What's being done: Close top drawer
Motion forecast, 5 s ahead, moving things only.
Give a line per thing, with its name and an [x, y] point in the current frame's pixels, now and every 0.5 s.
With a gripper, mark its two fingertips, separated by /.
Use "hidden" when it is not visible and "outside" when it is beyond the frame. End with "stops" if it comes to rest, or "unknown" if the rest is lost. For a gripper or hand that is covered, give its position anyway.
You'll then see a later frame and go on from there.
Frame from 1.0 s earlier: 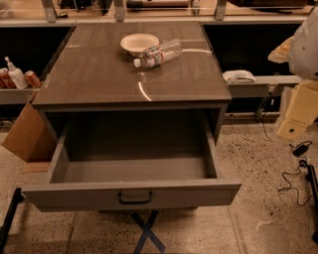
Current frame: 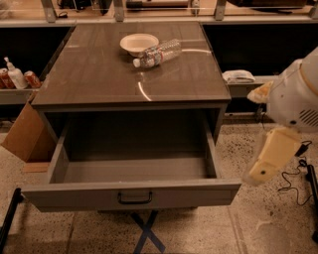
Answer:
robot gripper with yellow fingers: [249, 97]/[248, 182] [225, 126]/[225, 209] [222, 129]/[224, 211] [209, 148]/[205, 201] [193, 171]/[191, 193] [185, 192]/[185, 199] [190, 213]/[190, 219] [189, 213]/[189, 219] [184, 210]/[184, 216] [182, 203]/[182, 208] [179, 195]/[179, 201]

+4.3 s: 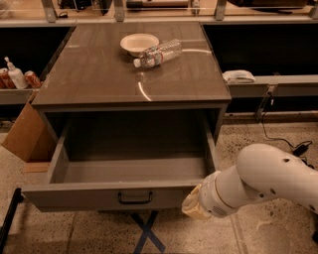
gray top drawer with black handle: [135, 159] [135, 155] [136, 151] [136, 148] [136, 148] [136, 144] [136, 139] [136, 135] [136, 132] [136, 129] [136, 126]
robot gripper with yellow fingers: [183, 205]/[183, 211] [180, 198]/[180, 203] [177, 191]/[177, 196] [176, 186]/[176, 191] [178, 187]/[178, 192] [179, 183]/[179, 188] [179, 176]/[179, 180] [178, 169]/[178, 173] [179, 164]/[178, 168] [178, 159]/[178, 163] [178, 154]/[177, 159]

